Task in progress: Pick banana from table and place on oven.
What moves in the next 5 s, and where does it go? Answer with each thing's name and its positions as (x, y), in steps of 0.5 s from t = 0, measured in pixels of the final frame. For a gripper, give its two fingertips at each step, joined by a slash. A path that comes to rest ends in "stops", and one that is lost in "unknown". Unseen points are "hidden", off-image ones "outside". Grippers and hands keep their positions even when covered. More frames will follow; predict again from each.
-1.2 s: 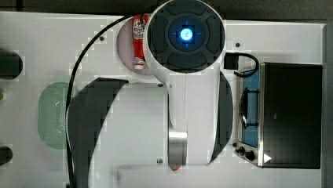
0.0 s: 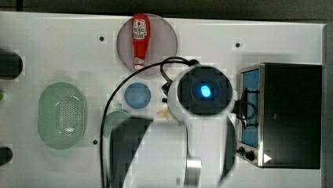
yellow peeled banana: (172, 114) (172, 114) (172, 114) hidden hidden hidden hidden (241, 83) (280, 99) (291, 109) hidden
gripper: (194, 121)/(174, 97) (193, 120)/(178, 101) (186, 120)/(171, 103) (177, 126)/(166, 114) (175, 117)/(169, 111) (178, 111)/(172, 104) (185, 101)/(177, 92) (249, 96)/(243, 86) (285, 124)/(279, 114) (291, 125)/(283, 115) (300, 120)/(280, 99)

